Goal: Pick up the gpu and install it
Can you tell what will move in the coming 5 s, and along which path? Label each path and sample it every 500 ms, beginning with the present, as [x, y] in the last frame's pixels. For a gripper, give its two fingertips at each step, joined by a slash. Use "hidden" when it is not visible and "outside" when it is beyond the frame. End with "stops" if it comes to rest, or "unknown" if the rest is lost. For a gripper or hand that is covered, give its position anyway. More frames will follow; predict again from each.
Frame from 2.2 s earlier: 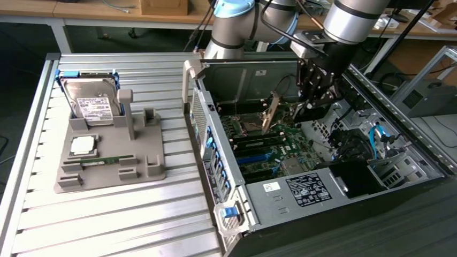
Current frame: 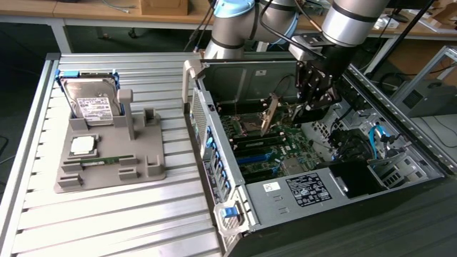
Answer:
graphics card with metal bracket: [294, 114] [294, 114] [293, 115] [293, 115] [292, 116] [291, 116] [290, 117] [289, 117] stops

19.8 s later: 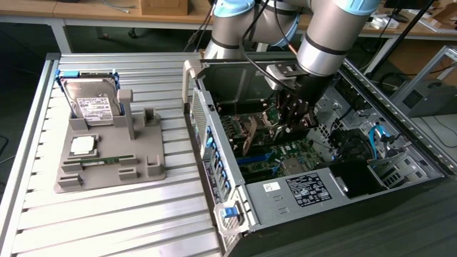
graphics card with metal bracket: [274, 135] [273, 135] [273, 136] [272, 136] [271, 137] [269, 137] [267, 137] [265, 138] [264, 138] [261, 139] [258, 140]
gripper: [280, 129]/[283, 134] [280, 129]/[283, 135] [278, 130]/[282, 136] [277, 130]/[281, 136] [277, 130]/[280, 136] [276, 130]/[279, 136] [274, 131]/[277, 136] [272, 131]/[275, 137] [268, 131]/[272, 137] [265, 133]/[268, 139] [264, 135]/[267, 141]

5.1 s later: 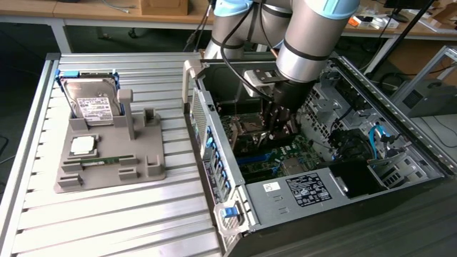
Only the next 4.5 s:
graphics card with metal bracket: [258, 141] [257, 142] [253, 143] [249, 144] [248, 145] stops
gripper: [264, 135]/[267, 141] [264, 137]/[267, 143] [259, 138]/[262, 144] [255, 139]/[258, 145] [254, 141]/[258, 147] stops

